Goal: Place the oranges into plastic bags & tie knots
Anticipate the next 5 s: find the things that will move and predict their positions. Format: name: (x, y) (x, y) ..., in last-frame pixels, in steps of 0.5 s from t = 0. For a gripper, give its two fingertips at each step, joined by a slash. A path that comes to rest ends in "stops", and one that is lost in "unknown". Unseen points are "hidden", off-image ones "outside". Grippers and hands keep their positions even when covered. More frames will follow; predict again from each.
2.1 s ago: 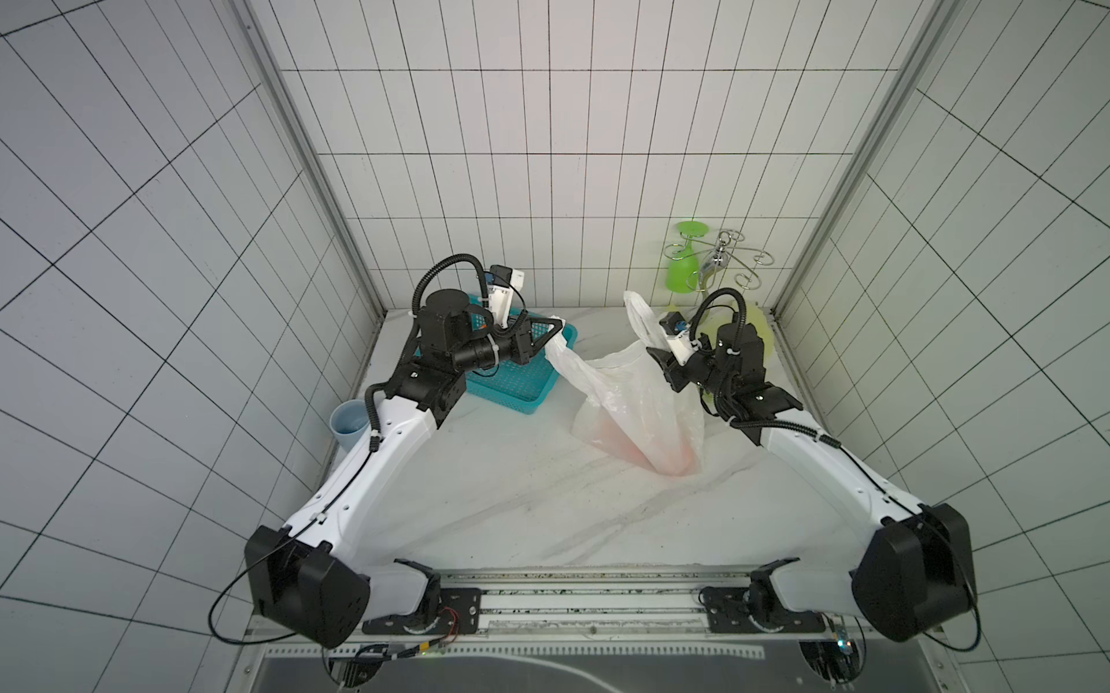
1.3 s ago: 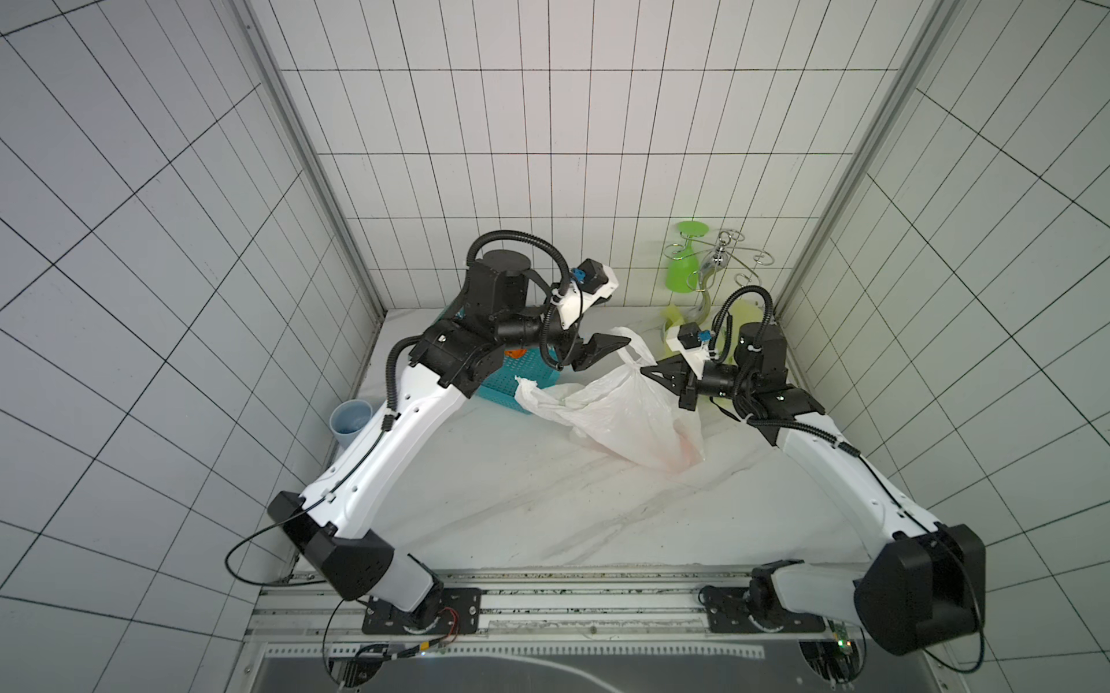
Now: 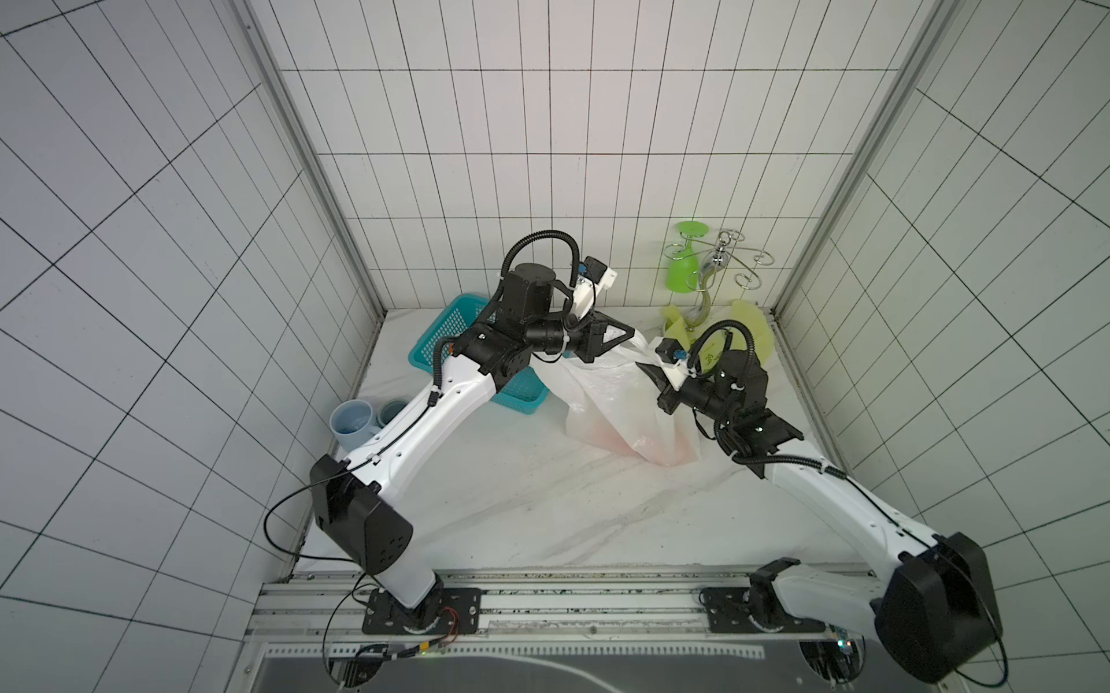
robot's left gripper: (633, 332)/(634, 333) (583, 295)/(607, 329) (543, 354)/(572, 376) (599, 356)/(616, 373) (600, 351)/(602, 353) (619, 365)/(619, 365) (606, 364)/(616, 379) (590, 364)/(602, 392) (596, 367)/(601, 380) (596, 369)/(606, 395) (610, 364)/(623, 392)
robot's right gripper: (638, 361)/(638, 360) (649, 362)/(649, 362) (651, 363)/(651, 363) (652, 363)/(652, 363) (656, 362)/(657, 361) (645, 380)/(645, 380) stops

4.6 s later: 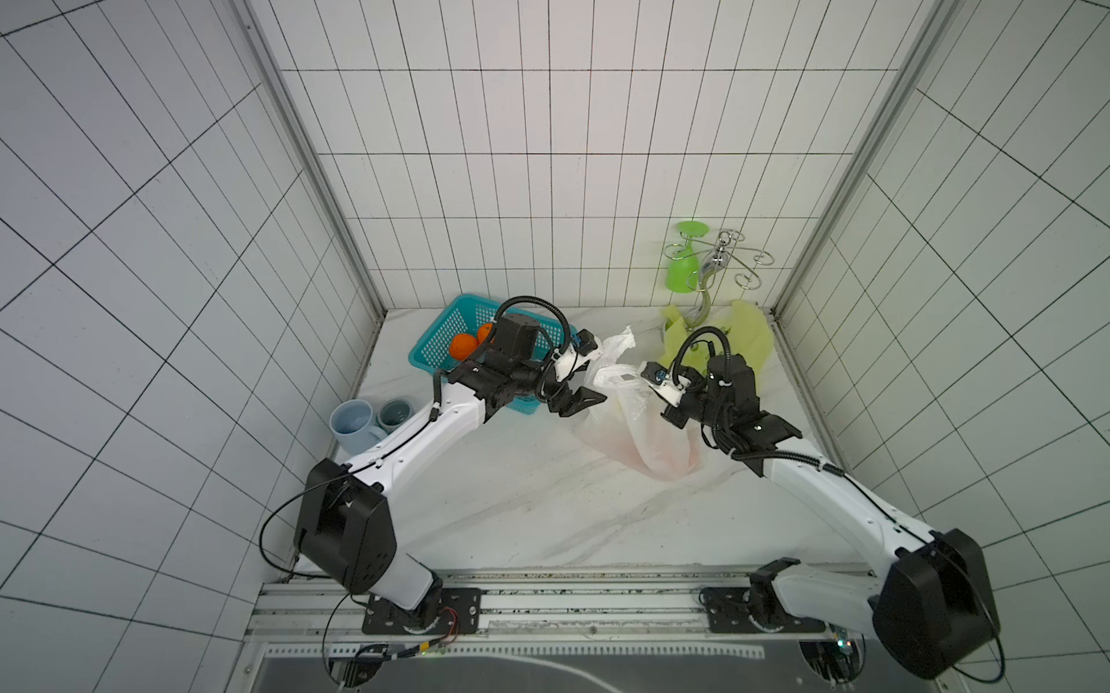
robot's left gripper: (594, 369)/(605, 399) (613, 366)/(626, 390) (627, 377)/(632, 385) (626, 379)/(626, 379) (629, 383)/(629, 383) (625, 377)/(627, 380) (618, 366)/(630, 387) (590, 359)/(598, 375) (616, 370)/(619, 375) (609, 367)/(619, 389) (614, 373)/(625, 402)
robot's right gripper: (645, 382)/(645, 382) (646, 382)/(647, 381) (647, 381)/(647, 381) (650, 379)/(650, 378) (636, 384)/(645, 370) (647, 359)/(647, 359) stops

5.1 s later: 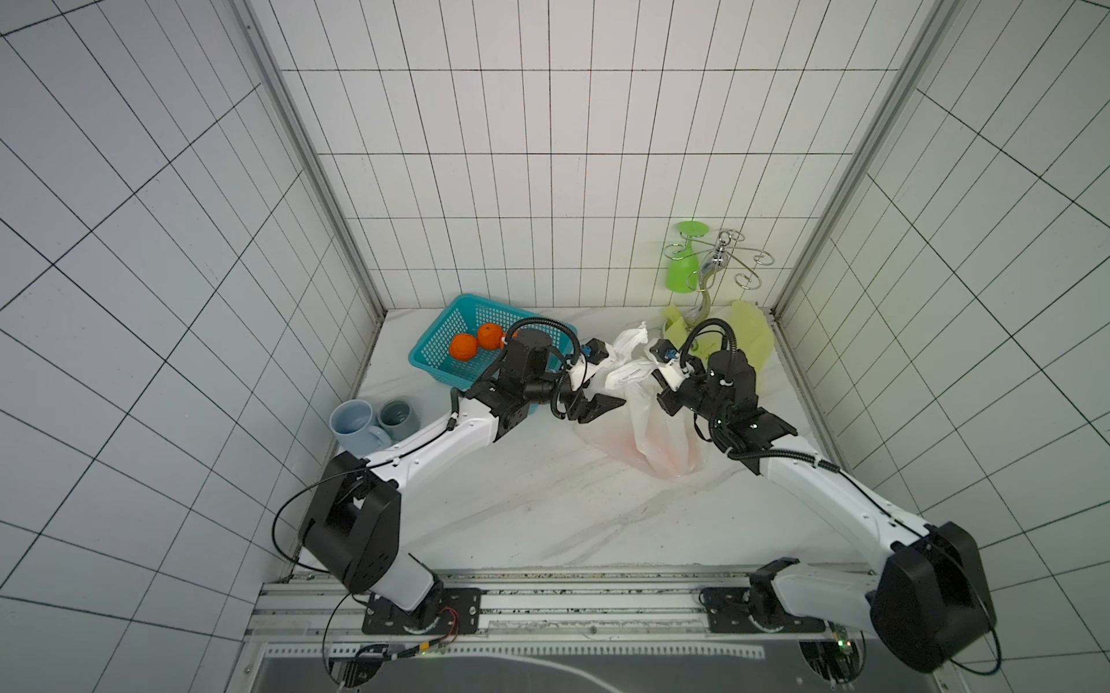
robot's left gripper: (613, 372)/(624, 402) (618, 371)/(630, 397) (623, 370)/(633, 385) (630, 377)/(630, 378) (632, 378)/(632, 379) (632, 369)/(632, 369) (630, 386)/(630, 386) (630, 389)/(630, 389) (630, 382)/(632, 390) stops
robot's right gripper: (647, 365)/(647, 364) (647, 365)/(647, 365) (648, 363)/(649, 363) (642, 366)/(652, 356) (646, 349)/(652, 344) (660, 347)/(677, 336) (633, 369)/(645, 337) (629, 343)/(630, 334) (655, 347)/(655, 347) (648, 363)/(648, 363) (654, 382)/(654, 381)

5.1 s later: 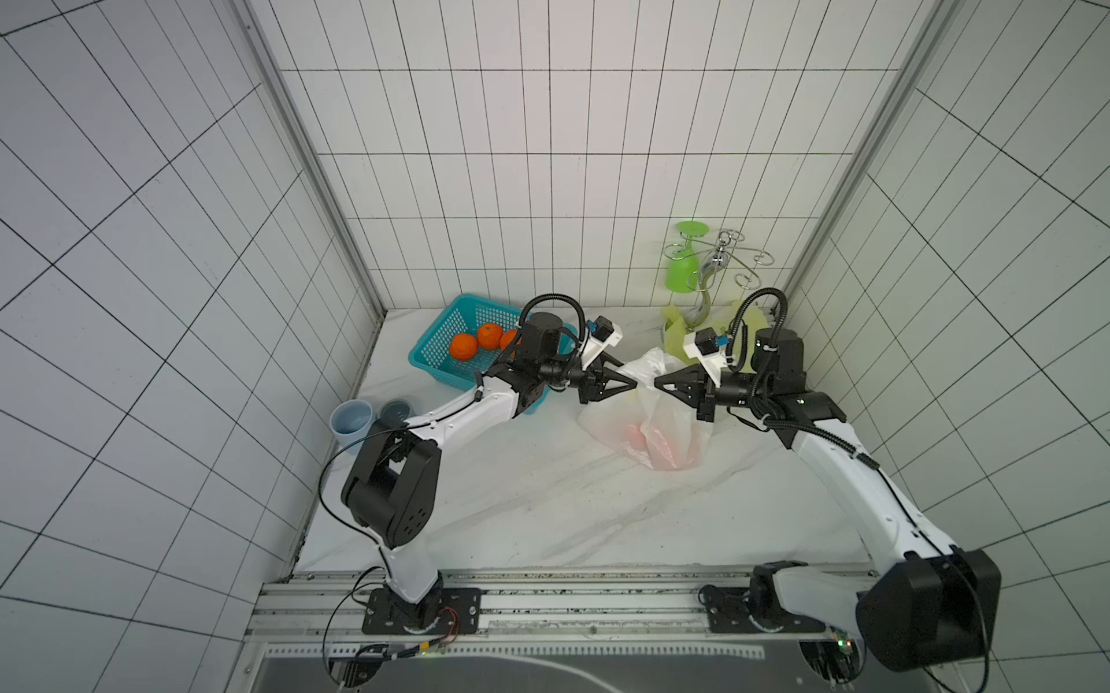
robot's left gripper: (633, 374)/(637, 385) (640, 373)/(646, 391) (643, 378)/(645, 384) (645, 377)/(649, 388) (643, 369)/(655, 392) (647, 361)/(666, 387) (656, 377)/(656, 377) (648, 379)/(648, 379) (643, 393)/(643, 393) stops
robot's right gripper: (655, 382)/(655, 382) (657, 384)/(657, 384) (662, 387)/(662, 387) (663, 389)/(663, 388) (663, 389)/(664, 389) (663, 389)/(663, 388) (665, 382)/(665, 381) (669, 382)/(680, 363) (670, 392)/(684, 351) (651, 405)/(653, 372) (664, 394)/(667, 352)

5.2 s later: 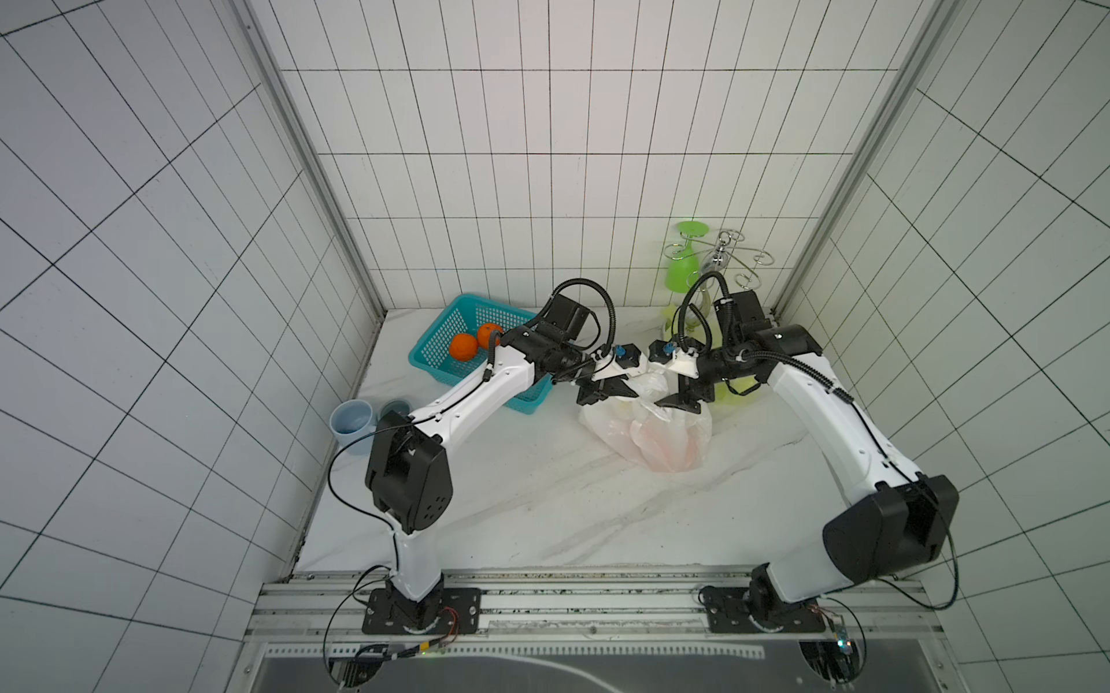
robot's right gripper: (656, 403)/(655, 361) (659, 397)/(659, 360) (658, 403)/(658, 354) (644, 417)/(641, 372) (642, 413)/(645, 374) (644, 396)/(646, 380) (649, 363)/(650, 362) (643, 393)/(660, 363) (671, 401)/(683, 362) (661, 399)/(665, 368) (666, 403)/(669, 365)

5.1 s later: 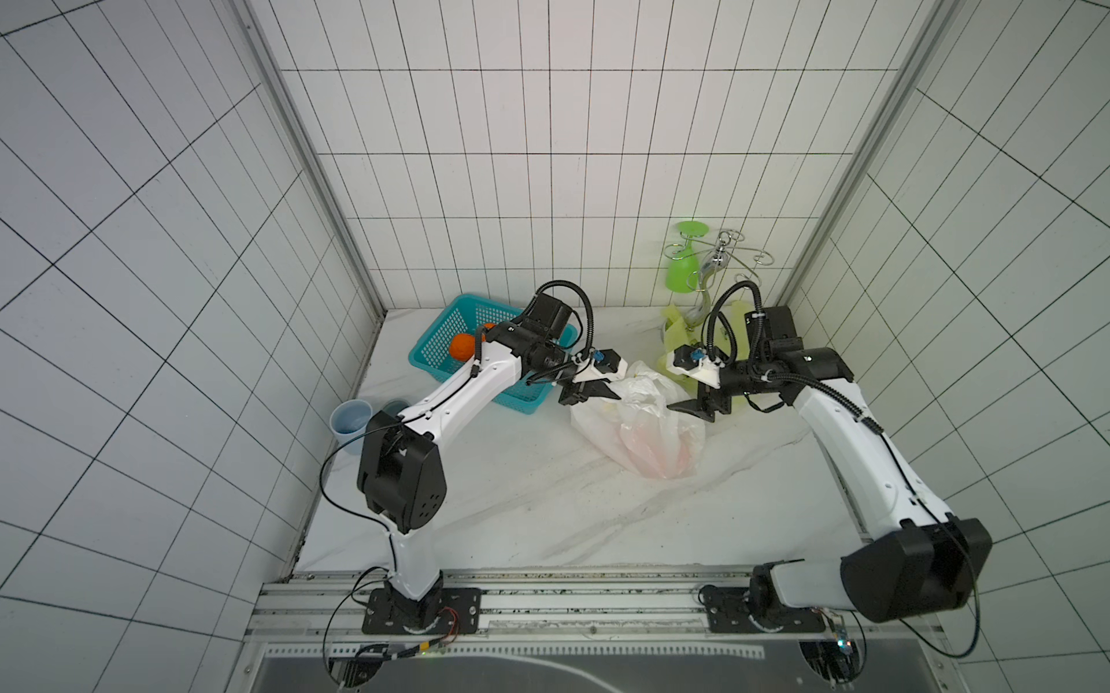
robot's left gripper: (622, 398)/(622, 398) (624, 400)/(624, 400) (624, 401)/(624, 401) (625, 400)/(625, 401) (625, 391)/(625, 391) (616, 375)/(616, 376) (609, 401)/(609, 401) stops
robot's right gripper: (669, 406)/(671, 366) (658, 408)/(657, 369) (640, 399)/(638, 370) (630, 378)/(630, 352) (630, 364)/(632, 361) (629, 384)/(637, 365) (650, 411)/(654, 377) (643, 401)/(644, 372) (625, 395)/(625, 376) (619, 401)/(617, 377) (625, 408)/(622, 376)

